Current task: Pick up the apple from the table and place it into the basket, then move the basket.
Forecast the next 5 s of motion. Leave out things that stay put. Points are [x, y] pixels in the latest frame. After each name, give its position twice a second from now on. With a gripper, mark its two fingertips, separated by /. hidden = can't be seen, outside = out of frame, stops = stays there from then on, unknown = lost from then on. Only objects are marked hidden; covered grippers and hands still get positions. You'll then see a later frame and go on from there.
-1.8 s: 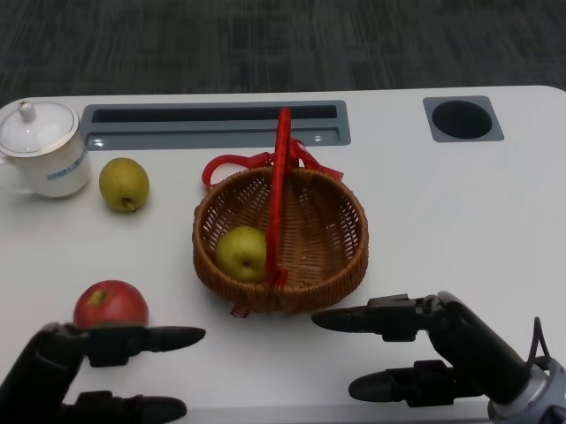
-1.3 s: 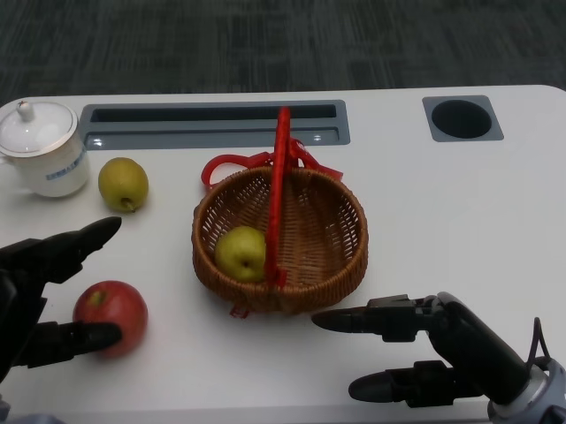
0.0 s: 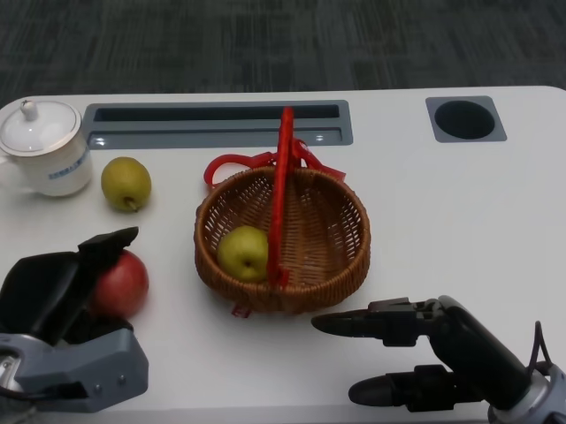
red apple: [113, 284] [140, 282] [168, 208] [210, 209] [252, 209] [309, 262] [311, 253] [312, 249] [312, 249] [308, 248] [302, 246]
left gripper: [133, 328]/[138, 230] [157, 331]/[167, 228] [191, 263]/[202, 146] [222, 262]/[241, 151] [254, 261]/[281, 157] [247, 269]/[268, 129] [230, 300]/[252, 167] [197, 335]/[217, 233] [181, 350]/[201, 277] [187, 348]/[204, 283] [195, 345]/[211, 282]
right gripper: [349, 394]/[311, 322] [348, 395]/[310, 323] [348, 394]/[310, 323] [349, 400]/[311, 328] [349, 406]/[311, 333] [357, 397]/[319, 325] [381, 352]/[340, 283] [380, 311]/[332, 247] [367, 291]/[316, 234] [351, 301]/[298, 253] [347, 299]/[295, 256]

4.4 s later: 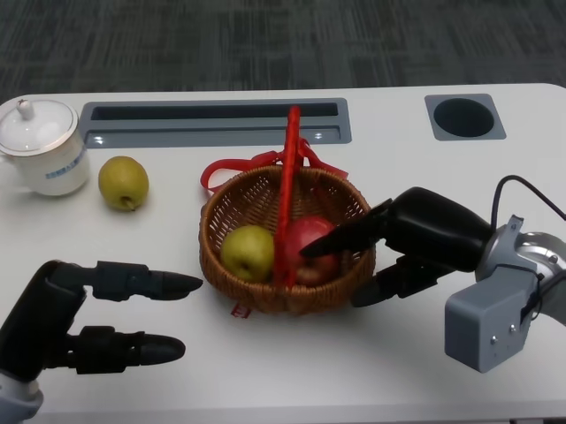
red apple: [310, 248] [301, 246] [308, 249] [316, 252] [333, 240] [368, 208] hidden [491, 156] hidden [501, 161] [501, 161]
wicker basket with red handle: [287, 230] [282, 229] [286, 229] [290, 229] [305, 216] [344, 183] [429, 140] [481, 134] [490, 137] stops
left gripper: [185, 349]/[203, 283] [195, 346]/[211, 283] [197, 340]/[212, 278] [199, 334]/[212, 274] [202, 330]/[213, 271] [200, 329]/[212, 270] [196, 357]/[206, 297] [188, 387]/[201, 326] [188, 392]/[202, 332] [193, 375]/[207, 317] [195, 360]/[209, 302]
right gripper: [352, 301]/[300, 253] [346, 298]/[293, 254] [350, 305]/[305, 264] [353, 313]/[318, 273] [360, 305]/[331, 267] [382, 270]/[354, 232] [440, 212]/[418, 177] [483, 192]/[465, 157] [493, 187]/[481, 143] [484, 182]/[486, 100] [495, 190]/[507, 83]

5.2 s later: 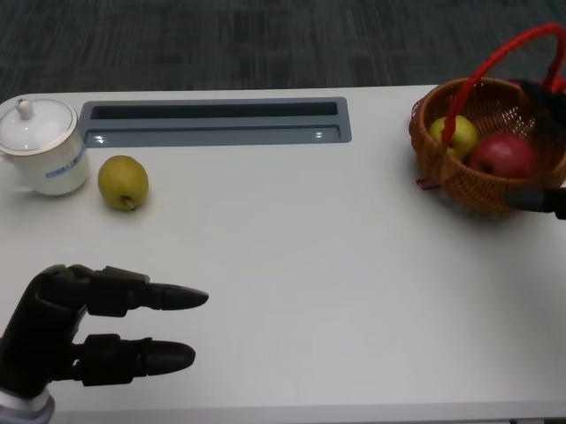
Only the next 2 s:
left gripper: [195, 355]/[209, 297] [198, 346]/[213, 290] [192, 336]/[207, 279] [188, 333]/[201, 270] [195, 330]/[207, 268]
right gripper: [505, 197]/[519, 83] [477, 279]/[471, 145] [378, 342]/[349, 231] [345, 328]/[316, 244] [344, 327]/[315, 248]

